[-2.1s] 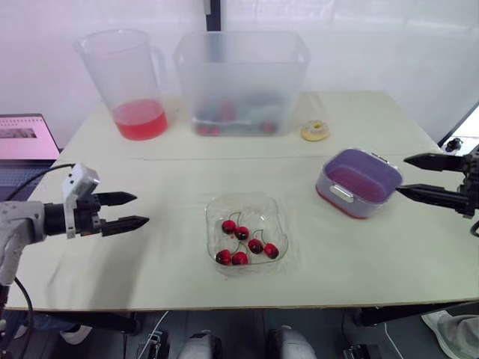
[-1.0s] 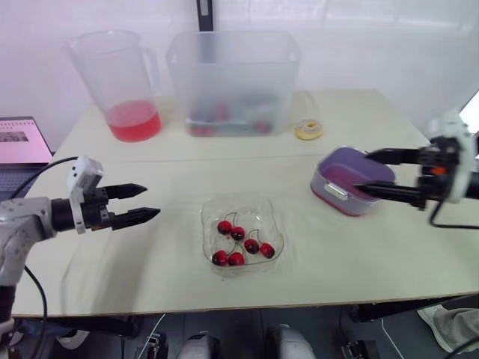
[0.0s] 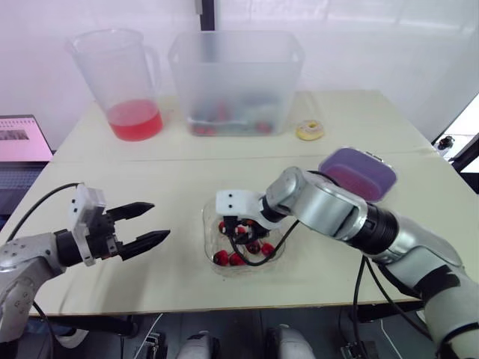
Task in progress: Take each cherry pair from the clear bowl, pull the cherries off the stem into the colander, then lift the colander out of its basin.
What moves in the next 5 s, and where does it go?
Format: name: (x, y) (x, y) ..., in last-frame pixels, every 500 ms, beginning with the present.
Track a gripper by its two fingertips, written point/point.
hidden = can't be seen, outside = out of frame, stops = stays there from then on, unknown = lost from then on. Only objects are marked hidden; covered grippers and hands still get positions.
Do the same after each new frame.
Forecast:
red cherry: (239, 233) (237, 234) (236, 229) (241, 196) (241, 155) (243, 168) (244, 167) (244, 172) (242, 172) (232, 168) (236, 170)
red cherry: (226, 227) (223, 229) (221, 225) (224, 195) (221, 155) (225, 172) (226, 172) (226, 178) (224, 179) (212, 174) (216, 177)
green forked cherry stem: hidden hidden hidden (228, 178) (223, 138) (225, 155) (227, 156) (225, 161) (222, 161) (209, 156) (213, 159)
left gripper: (155, 205)/(171, 231) (159, 202)/(174, 229) (162, 197)/(177, 222) (173, 171)/(188, 185) (213, 126)/(224, 128) (229, 137)/(240, 142) (231, 145)/(241, 150) (238, 145)/(246, 150) (237, 144)/(242, 147) (226, 139)/(231, 142) (230, 141)/(235, 144)
right gripper: (234, 223)/(236, 241) (235, 226)/(235, 240) (237, 223)/(236, 234) (238, 190)/(240, 202) (235, 147)/(239, 160) (237, 160)/(243, 175) (238, 160)/(244, 175) (237, 164)/(244, 180) (242, 155)/(247, 180) (253, 138)/(250, 169) (228, 157)/(229, 183)

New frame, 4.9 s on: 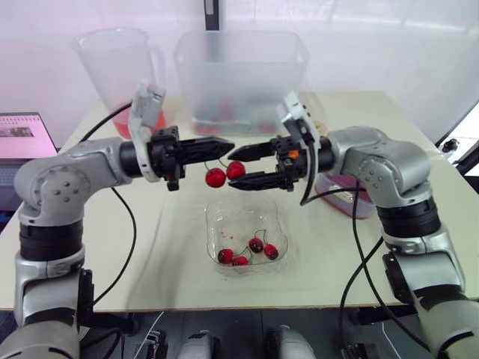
red cherry: (236, 171) (238, 167) (237, 168) (256, 174) (299, 173) (347, 171) (338, 177) hidden hidden hidden hidden
red cherry: (216, 178) (217, 176) (216, 176) (216, 169) (217, 165) (219, 161) (216, 160) (241, 147) (242, 149) (243, 152) (297, 153)
green forked cherry stem: (213, 159) (213, 157) (212, 156) (217, 148) (218, 144) (217, 140) (214, 139) (239, 125) (241, 126) (242, 128) (236, 134)
left gripper: (230, 142)/(234, 145) (231, 138)/(236, 141) (231, 137)/(235, 140) (229, 131)/(233, 134) (226, 126)/(231, 128) (224, 121)/(228, 123) (221, 120)/(225, 123) (247, 103)/(251, 105) (249, 105)/(253, 107) (250, 106)/(255, 108) (244, 112)/(248, 114)
right gripper: (228, 157)/(228, 183) (231, 158)/(230, 180) (232, 160)/(228, 177) (252, 167)/(248, 181) (296, 166)/(292, 179) (347, 164)/(343, 175) (355, 145)/(348, 173) (249, 153)/(243, 182) (243, 151)/(238, 172) (237, 149)/(232, 162) (290, 149)/(284, 159)

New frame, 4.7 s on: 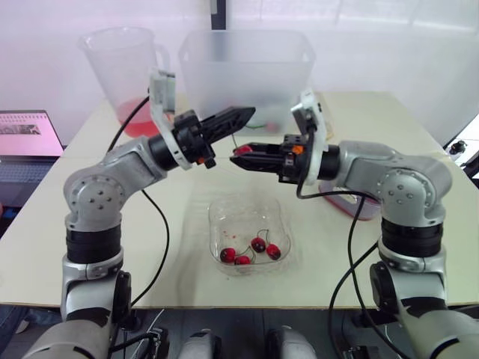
red cherry: (243, 153) (333, 153) (366, 163) (362, 180) (360, 187) (360, 187) (360, 187) hidden hidden (360, 187) (360, 187)
red cherry: (269, 251) (269, 251) (269, 251) (269, 251) (269, 251) (269, 251) (269, 251) (269, 251) (269, 251) (268, 251) (248, 239)
red cherry: (254, 245) (254, 245) (254, 245) (254, 245) (254, 245) (254, 245) (254, 245) (254, 245) (254, 244) (254, 243) (234, 233)
green forked cherry stem: (242, 129) (232, 138) (215, 151) (194, 167) (177, 189) (164, 214) (159, 224) stops
left gripper: (251, 107)/(255, 109) (239, 115)/(243, 117) (221, 130)/(225, 131) (198, 148)/(202, 149) (175, 169)/(179, 170) (151, 191)/(157, 193) (144, 192)/(153, 205) (167, 197)/(176, 225) (176, 205)/(185, 236) (182, 207)/(192, 238) (184, 204)/(195, 235)
right gripper: (235, 148)/(230, 159) (326, 149)/(320, 159) (341, 138)/(340, 155) (305, 119)/(313, 148) (280, 117)/(292, 153) (262, 126)/(275, 164) (254, 155)/(264, 194) (250, 206)/(254, 237) (251, 231)/(258, 251) (255, 242)/(269, 253) (239, 233)/(254, 241)

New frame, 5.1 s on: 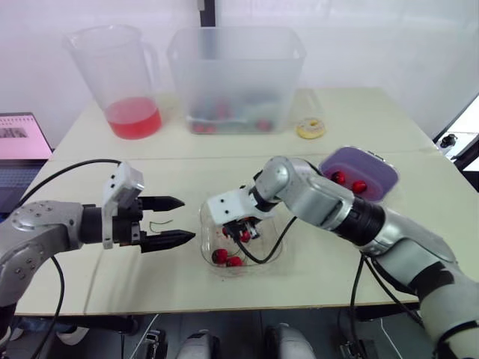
red cherry: (244, 236) (234, 234) (236, 232) (239, 230) (253, 232) (267, 237) (266, 230) (266, 233) (269, 230) (269, 226) (255, 206)
red cherry: (229, 231) (222, 229) (223, 227) (225, 226) (237, 230) (250, 235) (252, 227) (251, 230) (254, 230) (254, 229) (239, 211)
green forked cherry stem: hidden (228, 216) (229, 215) (230, 214) hidden (254, 224) (252, 214) hidden hidden hidden (237, 194)
clear plastic bowl: (241, 234) (242, 234) (243, 235) (245, 234) (248, 233) (248, 233) (248, 233) (248, 233) (252, 228) (255, 225) (252, 229)
red cherry pair with stem: (228, 257) (228, 257) (229, 257) (232, 257) (237, 257) (237, 257) (237, 257) (237, 257) (239, 251) (241, 247) (242, 252)
left gripper: (185, 203)/(196, 234) (189, 206)/(199, 237) (187, 206)/(195, 238) (184, 206)/(191, 237) (182, 192)/(191, 221) (183, 176)/(192, 201) (189, 182)/(198, 207) (191, 190)/(201, 217) (193, 190)/(202, 216) (194, 188)/(204, 214) (194, 175)/(204, 198)
right gripper: (236, 231)/(251, 239) (231, 207)/(234, 240) (235, 215)/(233, 239) (240, 220)/(234, 237) (244, 207)/(240, 223) (251, 202)/(250, 219) (263, 222)/(261, 237) (263, 220)/(260, 239) (264, 222)/(265, 237) (262, 222)/(267, 234) (250, 201)/(253, 213)

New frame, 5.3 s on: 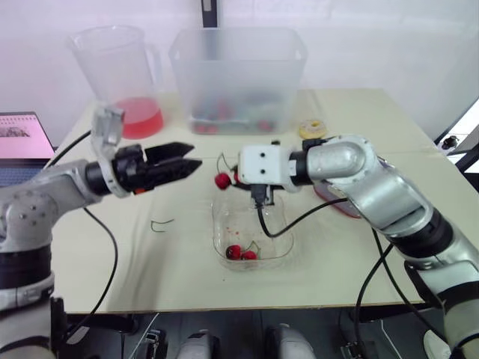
red cherry: (241, 177) (231, 152) (233, 146) (234, 151) (233, 152) (230, 166) (237, 173) (238, 174) (239, 173) (258, 178) (305, 171)
red cherry: (222, 181) (215, 158) (216, 150) (217, 156) (214, 160) (211, 171) (219, 177) (220, 179) (220, 177) (223, 178) (217, 164)
green forked cherry stem: (222, 161) (210, 141) (213, 135) (213, 140) (210, 145) (206, 156) (213, 162) (214, 164) (215, 162) (221, 163) (215, 151)
left gripper: (194, 147)/(202, 162) (207, 120)/(222, 129) (214, 128)/(224, 135) (219, 128)/(224, 131) (216, 133)/(219, 135) (214, 144)/(217, 147) (222, 150)/(226, 153) (224, 152)/(228, 155) (226, 150)/(229, 154) (227, 150)/(231, 154) (218, 135)/(222, 138)
right gripper: (235, 169)/(234, 185) (220, 143)/(225, 159) (222, 135)/(227, 152) (222, 141)/(228, 157) (224, 134)/(230, 161) (226, 149)/(227, 182) (224, 161)/(223, 186) (228, 165)/(227, 182) (231, 167)/(228, 182) (251, 173)/(247, 186) (299, 166)/(295, 177)

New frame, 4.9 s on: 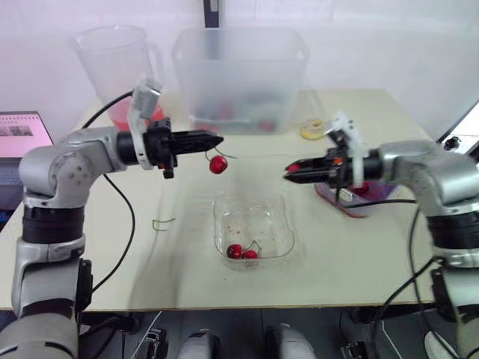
red cherry: (360, 187) (360, 187) (360, 187) hidden hidden hidden hidden (360, 187) (361, 189) (361, 189) (368, 192)
red cherry: (294, 171) (350, 171) hidden hidden hidden hidden hidden hidden hidden hidden hidden
red cherry: (219, 165) (213, 160) (227, 155) (237, 153) (241, 155) (240, 157) (250, 174) (344, 152) (355, 168) (353, 174) (359, 178)
green forked cherry stem: (216, 152) (210, 148) (223, 140) (234, 138) (239, 140) (239, 140) (237, 141) (219, 144) (210, 155) (164, 178) (153, 223)
left gripper: (220, 136)/(224, 139) (212, 132)/(216, 135) (225, 123)/(229, 126) (236, 120)/(241, 123) (240, 122)/(244, 124) (239, 123)/(244, 126) (237, 122)/(241, 125) (218, 127)/(222, 129) (208, 139)/(212, 141) (157, 165)/(161, 166) (150, 204)/(154, 206)
right gripper: (287, 167)/(283, 177) (347, 165)/(341, 177) (288, 141)/(284, 165) (238, 141)/(234, 168) (222, 149)/(218, 172) (225, 154)/(223, 169) (238, 173)/(236, 181) (335, 150)/(331, 159) (356, 139)/(344, 162) (287, 130)/(300, 168) (266, 157)/(275, 194)

